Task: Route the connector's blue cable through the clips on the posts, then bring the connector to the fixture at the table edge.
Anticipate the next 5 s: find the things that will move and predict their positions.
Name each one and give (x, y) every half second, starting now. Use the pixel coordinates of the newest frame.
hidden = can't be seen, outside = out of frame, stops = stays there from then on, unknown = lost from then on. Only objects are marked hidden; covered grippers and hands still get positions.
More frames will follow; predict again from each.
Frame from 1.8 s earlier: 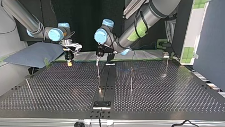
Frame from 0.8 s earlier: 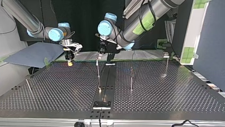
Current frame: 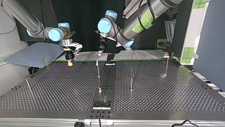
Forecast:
blue cable with connector: (126, 69) (126, 69) (126, 69) (126, 69) (126, 69) (126, 69) (126, 69) (126, 69) (126, 69) (123, 69) (117, 66)
robot's left gripper: (100, 54) (102, 52) (103, 52) (103, 49) (104, 47) (106, 44) (110, 39) (115, 32) (119, 27) (125, 20) (126, 18)
robot's right gripper: (71, 63) (72, 63) (72, 63) (72, 63) (72, 63) (72, 63) (72, 63) (72, 63) (72, 63) (65, 65) (56, 70)

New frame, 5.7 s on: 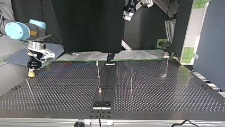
robot's right gripper: (34, 73) (27, 69) (25, 70) (26, 72) (29, 72) (32, 72) (32, 72) (30, 73) (30, 74) (30, 75) (29, 75)

